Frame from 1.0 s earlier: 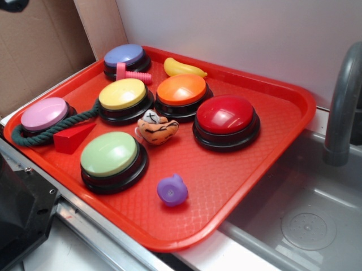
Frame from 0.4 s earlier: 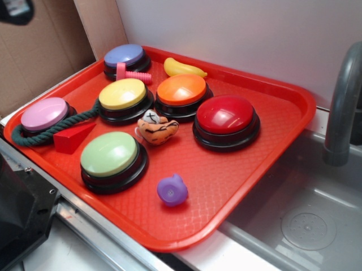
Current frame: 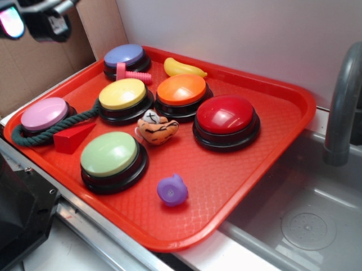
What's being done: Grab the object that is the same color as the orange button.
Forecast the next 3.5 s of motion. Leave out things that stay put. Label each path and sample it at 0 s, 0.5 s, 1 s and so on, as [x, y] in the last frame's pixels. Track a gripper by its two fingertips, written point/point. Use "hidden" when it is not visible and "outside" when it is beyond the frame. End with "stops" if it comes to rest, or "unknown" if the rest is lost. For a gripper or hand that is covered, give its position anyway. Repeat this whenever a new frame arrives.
orange plush tiger toy: [157, 128] [157, 128] [157, 128] [157, 128] [157, 128] [153, 125] [136, 104] [120, 84]
robot's right gripper: [25, 41]/[61, 42] [69, 80]/[109, 75] [110, 104]/[150, 94] [135, 122]/[173, 114] [141, 124]/[174, 118] [146, 125]/[165, 122] [138, 115]/[154, 112] [122, 79]/[136, 80]

